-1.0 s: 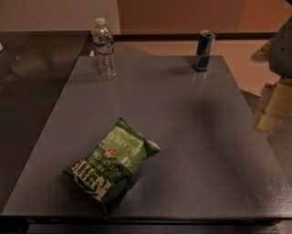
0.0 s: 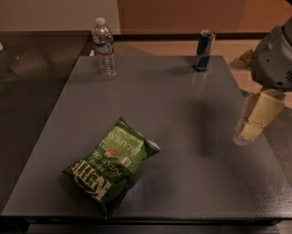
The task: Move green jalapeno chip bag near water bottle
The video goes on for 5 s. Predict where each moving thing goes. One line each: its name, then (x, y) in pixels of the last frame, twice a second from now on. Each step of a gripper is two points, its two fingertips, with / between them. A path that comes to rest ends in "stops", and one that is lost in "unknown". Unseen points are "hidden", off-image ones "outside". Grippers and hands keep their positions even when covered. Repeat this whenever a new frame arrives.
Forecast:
green jalapeno chip bag: (111, 164) (111, 164) (111, 164) (111, 164) (111, 164) (111, 164) (110, 164) (109, 163) (104, 160) (105, 152) (104, 140)
robot gripper: (240, 141)/(230, 65) (214, 150)/(204, 75) (190, 159)/(180, 84) (172, 168)/(165, 93) (159, 172)/(155, 99) (150, 173)/(148, 104) (145, 175)/(142, 109) (140, 164)/(138, 123) (137, 146)/(136, 139) (133, 134)/(133, 129) (128, 120)/(128, 115)

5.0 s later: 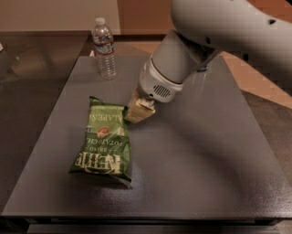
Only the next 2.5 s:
green jalapeno chip bag: (104, 140) (111, 118) (117, 102) (123, 91) (127, 87) (126, 88)
robot gripper: (128, 120)/(128, 115) (130, 101)/(130, 96) (135, 87)/(135, 83) (141, 79)/(140, 75) (146, 78)/(145, 74) (145, 78)/(144, 74)

